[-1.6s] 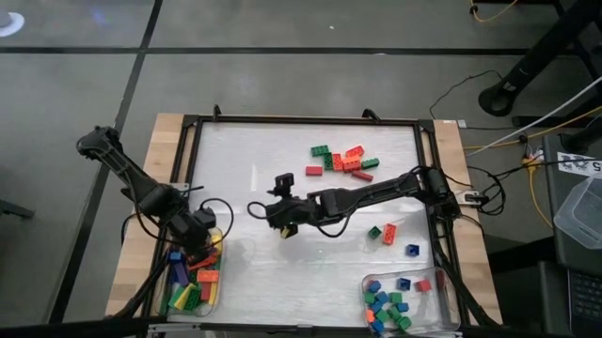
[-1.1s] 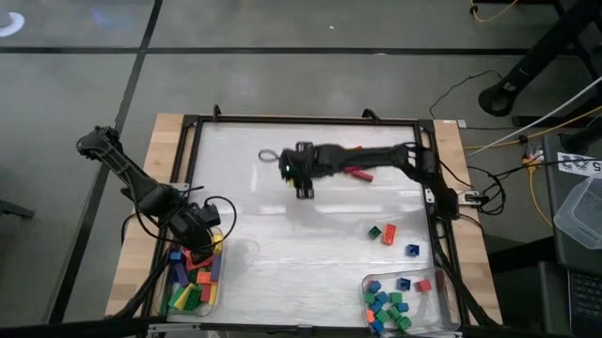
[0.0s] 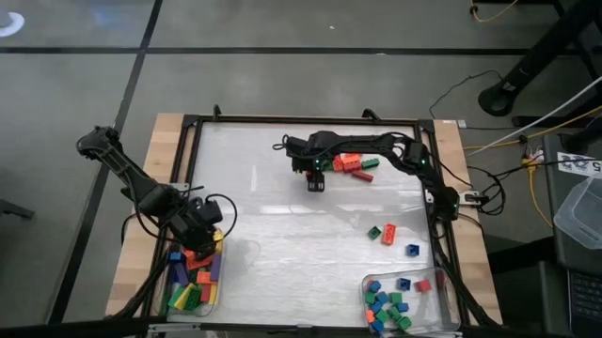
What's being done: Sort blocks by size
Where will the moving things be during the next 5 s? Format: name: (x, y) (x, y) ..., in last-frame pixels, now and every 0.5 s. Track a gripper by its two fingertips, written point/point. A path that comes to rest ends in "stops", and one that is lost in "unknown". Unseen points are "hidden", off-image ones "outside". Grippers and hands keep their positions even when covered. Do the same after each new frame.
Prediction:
red rectangular block: hidden hidden hidden (245, 204) hidden hidden hidden hidden hidden hidden (207, 270)
robot's left gripper: (217, 231)/(219, 241) (232, 214)/(239, 219) (237, 208)/(244, 211) (236, 206)/(243, 212) (235, 205)/(242, 210) (240, 198)/(246, 203) (242, 203)/(244, 205) (237, 211)/(238, 213) (201, 249)/(203, 253) (205, 247)/(208, 254) (210, 243)/(212, 251)
robot's right gripper: (314, 181)/(315, 171) (294, 194)/(294, 188) (258, 211)/(256, 203) (246, 204)/(245, 196) (245, 205)/(245, 197) (244, 208)/(243, 199) (244, 207)/(243, 198) (248, 200)/(249, 186) (298, 201)/(297, 186) (347, 187)/(349, 171) (361, 185)/(366, 172)

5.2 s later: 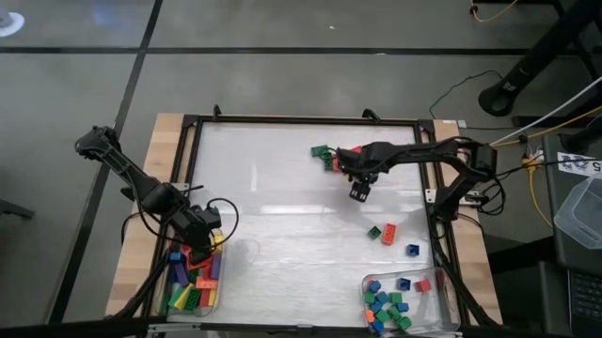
robot's left gripper: (211, 242)/(213, 251) (211, 242)/(213, 251) (217, 242)/(219, 251) (241, 228)/(244, 236) (255, 212)/(260, 216) (281, 202)/(286, 205) (285, 194)/(291, 196) (289, 195)/(295, 198) (293, 197)/(297, 199) (295, 196)/(296, 197) (287, 197)/(289, 198)
robot's right gripper: (361, 188)/(366, 176) (363, 187)/(369, 175) (362, 189)/(364, 184) (340, 201)/(342, 195) (296, 206)/(297, 199) (294, 205)/(295, 197) (295, 205)/(296, 198) (295, 206)/(296, 198) (297, 207)/(299, 199) (298, 206)/(300, 199) (300, 213)/(302, 199)

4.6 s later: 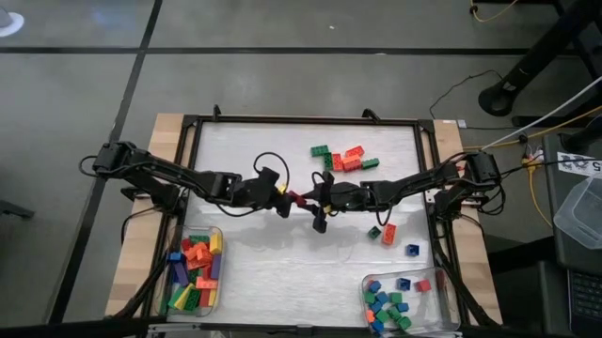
long red block: (296, 198) hidden hidden hidden hidden hidden hidden hidden (202, 235) stops
large orange brick: (388, 234) (388, 234) (388, 234) (388, 234) (388, 234) (388, 234) hidden hidden (334, 231) (325, 240) (315, 247)
robot's left gripper: (295, 196)/(296, 197) (281, 202)/(282, 203) (211, 246)/(212, 247) (195, 236)/(199, 242) (198, 234)/(202, 242) (201, 231)/(205, 240) (202, 230)/(205, 239) (230, 244)/(229, 253) (266, 227)/(262, 239) (294, 246)/(289, 254) (301, 241)/(296, 251)
robot's right gripper: (298, 207)/(300, 200) (304, 218)/(305, 203) (335, 223)/(338, 210) (362, 224)/(371, 216) (379, 225)/(392, 220) (384, 236)/(398, 233) (381, 241)/(393, 239) (380, 238)/(387, 236) (348, 234)/(354, 229) (325, 250)/(326, 242) (316, 261)/(313, 254)

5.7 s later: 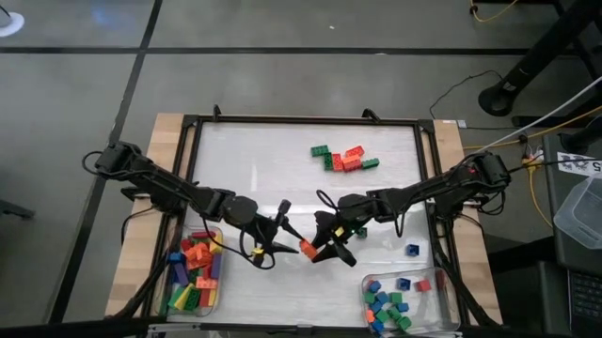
large orange brick: (309, 249) (309, 247) (310, 246) (310, 247) (308, 248) (303, 250) (298, 251) (265, 251) (214, 246) (208, 242) hidden
robot's left gripper: (305, 241)/(300, 252) (306, 241)/(300, 252) (309, 239)/(304, 249) (311, 241)/(305, 251) (309, 243)/(304, 252) (307, 249)/(303, 253) (307, 248)/(303, 253) (269, 248)/(265, 254) (208, 242)/(208, 247) (206, 237)/(208, 242) (205, 234)/(208, 241)
robot's right gripper: (311, 260)/(307, 251) (311, 256)/(308, 248) (312, 256)/(309, 248) (312, 257)/(310, 248) (310, 255)/(310, 249) (308, 255)/(309, 250) (305, 252)/(306, 245) (318, 261)/(316, 251) (333, 252)/(335, 241) stops

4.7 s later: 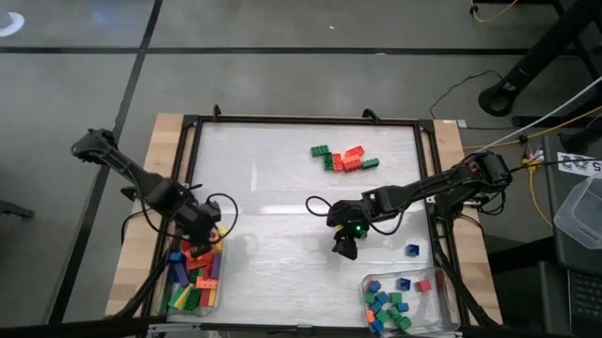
robot's left gripper: (207, 237)/(208, 243) (203, 233)/(206, 243) (208, 237)/(210, 246) (213, 236)/(215, 245) (217, 231)/(219, 240) (253, 230)/(252, 241) (263, 209)/(265, 220) (288, 220)/(289, 231) (322, 238)/(322, 250) (361, 262)/(361, 274) (372, 271)/(372, 283)
robot's right gripper: (333, 251)/(334, 240) (337, 247)/(338, 235) (357, 227)/(360, 215) (363, 234)/(366, 222) (360, 238)/(362, 226) (353, 239)/(353, 235) (343, 259)/(343, 254) (373, 306)/(372, 295) (375, 306)/(375, 295) (368, 298)/(369, 288) (372, 297)/(373, 286)

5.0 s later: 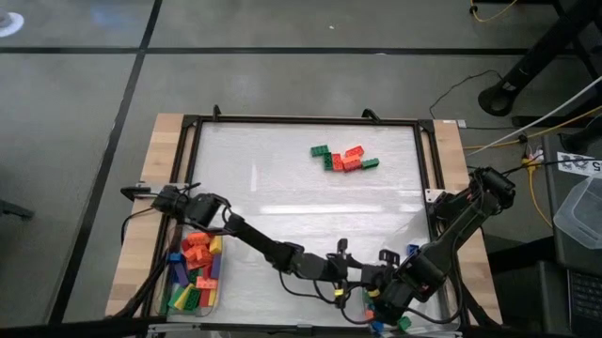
robot's left gripper: (372, 271)/(372, 283) (372, 272)/(372, 284) (372, 280)/(371, 292) (368, 279)/(367, 290) (371, 278)/(370, 290) (368, 279)/(367, 291) (370, 272)/(369, 284) (350, 242)/(349, 254) (316, 219)/(318, 230) (311, 217)/(313, 228) (311, 217)/(313, 228)
robot's right gripper: (372, 297)/(373, 286) (374, 296)/(375, 285) (368, 293)/(370, 282) (371, 298)/(373, 288) (368, 295)/(370, 285) (366, 293)/(367, 282) (402, 261)/(405, 251) (408, 247)/(410, 238) (411, 251)/(413, 242) stops

